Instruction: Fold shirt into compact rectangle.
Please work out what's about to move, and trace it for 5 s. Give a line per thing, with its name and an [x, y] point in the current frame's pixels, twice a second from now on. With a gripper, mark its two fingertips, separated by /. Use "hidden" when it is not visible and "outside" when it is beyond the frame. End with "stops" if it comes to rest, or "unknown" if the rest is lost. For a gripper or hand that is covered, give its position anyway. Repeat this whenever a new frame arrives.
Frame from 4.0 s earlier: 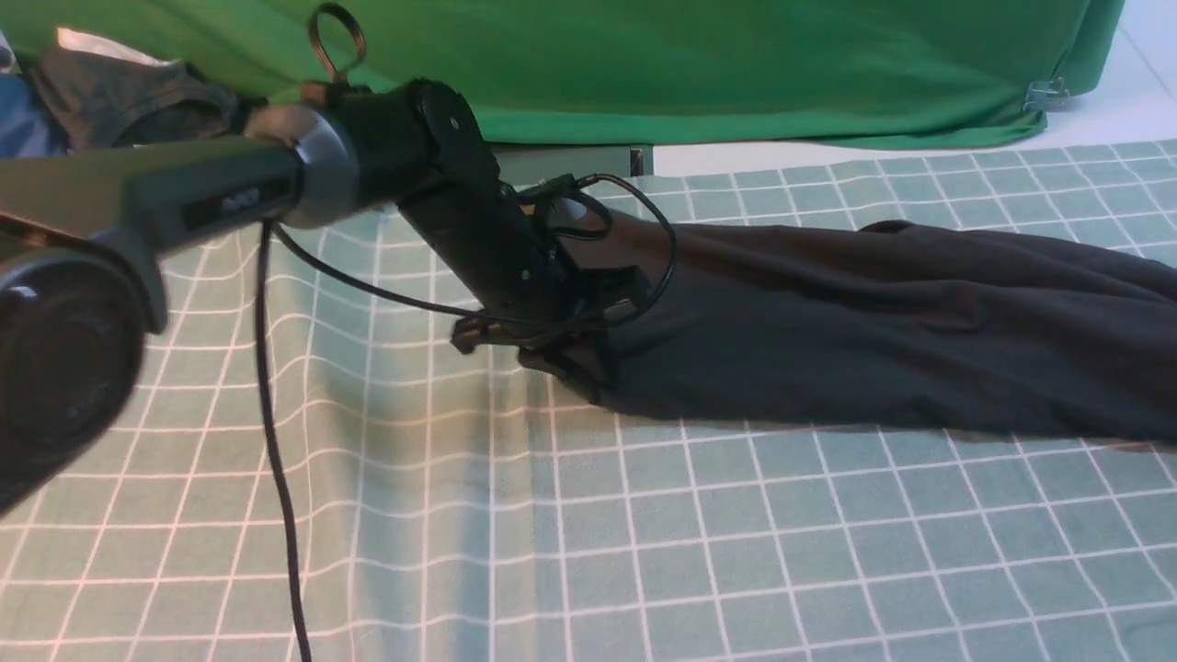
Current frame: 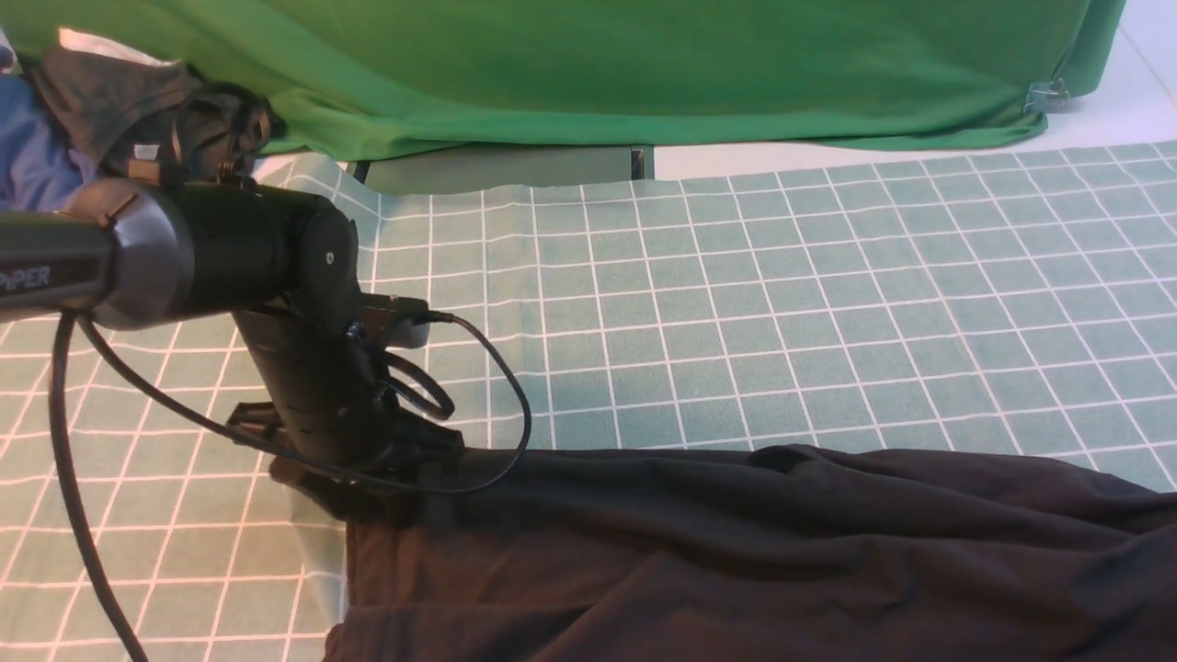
dark shirt: [750, 566] [717, 542] [717, 539] [721, 541] [721, 541] [733, 540] [794, 535] [739, 532] [706, 530] stops
robot's left gripper: [356, 507]/[406, 516] [386, 373]/[388, 373] [376, 381]/[401, 381] [371, 241]/[446, 236] [383, 239]/[458, 232] [388, 236]/[455, 230] [399, 195]/[401, 195] [404, 196]/[406, 196] [410, 188]/[412, 188] [409, 195]/[411, 195] [404, 245]/[406, 245]
robot's right gripper: outside outside outside outside outside outside outside [775, 312]/[791, 316] [513, 467]/[596, 463] [811, 367]/[818, 365] [954, 446]/[991, 432]

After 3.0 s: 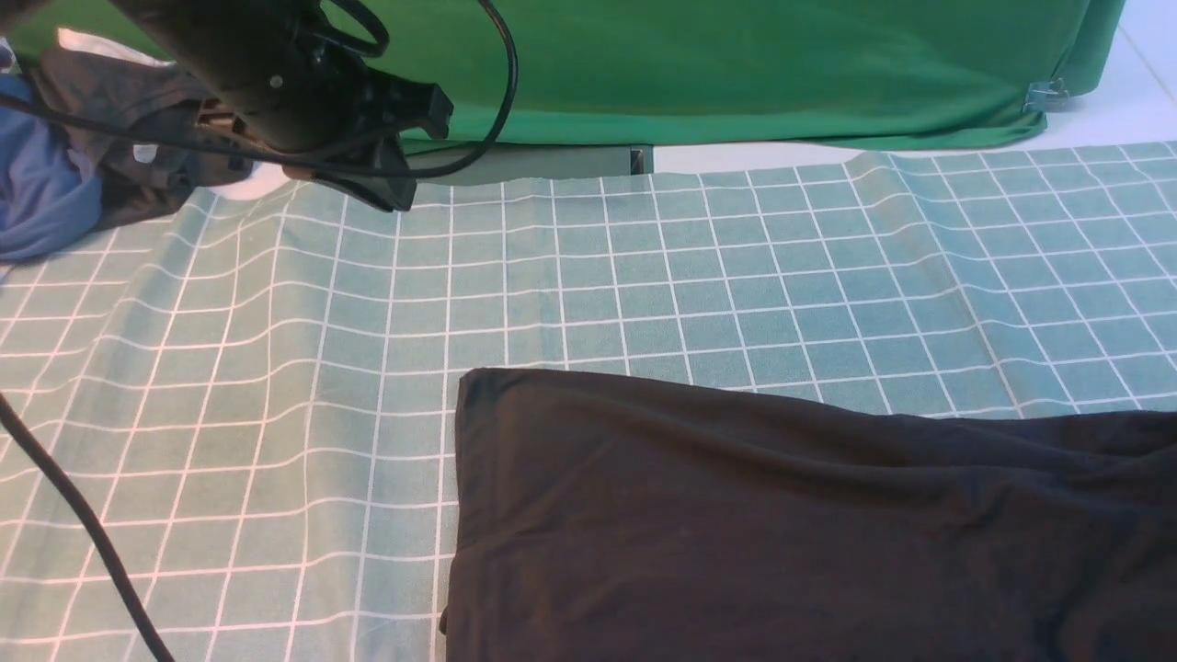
dark shirt: [794, 535] [739, 532] [706, 530] stops
robot's left gripper: [399, 195]/[401, 195] [404, 196]/[406, 196] [410, 188]/[412, 188] [409, 195]/[411, 195] [404, 245]/[406, 245] [329, 205]/[331, 205] [326, 184]/[328, 184] [323, 163]/[326, 163] [324, 160]/[326, 160] [320, 176]/[322, 176] [320, 160]/[322, 160]
robot's right gripper: outside [775, 312]/[791, 316] [513, 467]/[596, 463] [811, 367]/[818, 365] [954, 446]/[991, 432] [1148, 359]/[1151, 358] outside outside outside outside outside

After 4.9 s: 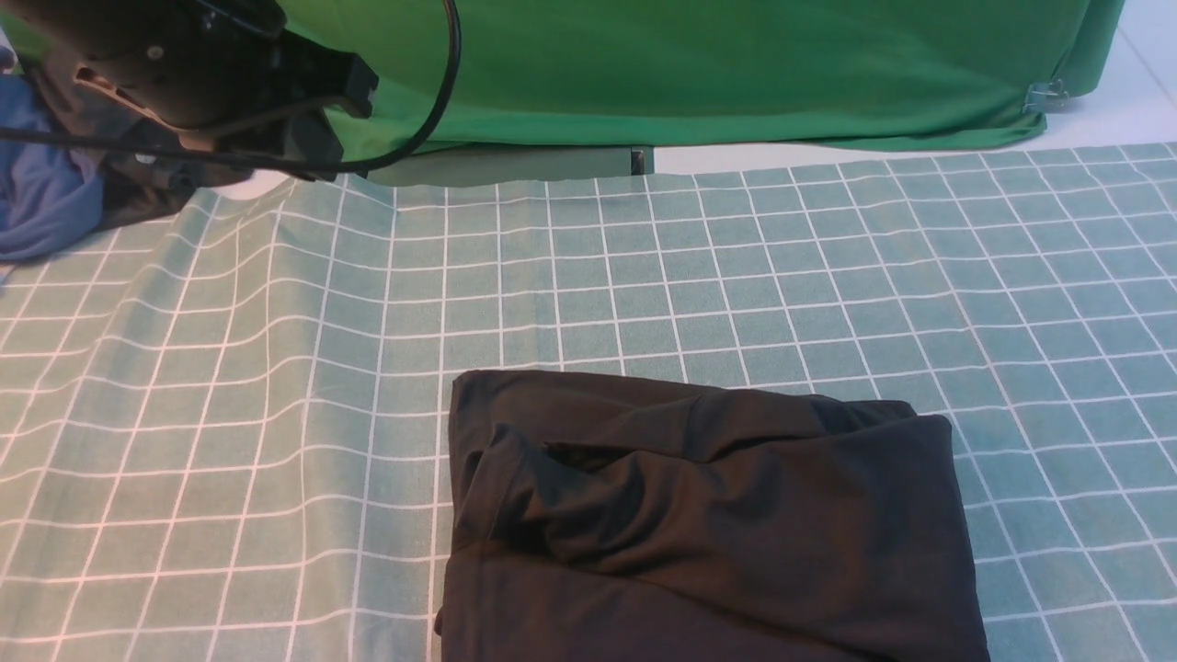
robot's left gripper: [322, 161]/[325, 161] [290, 172]/[292, 172] [246, 344]/[249, 345] [109, 457]/[111, 457] [79, 467]/[83, 468] [98, 545]/[102, 545] [106, 562]/[109, 562] stops

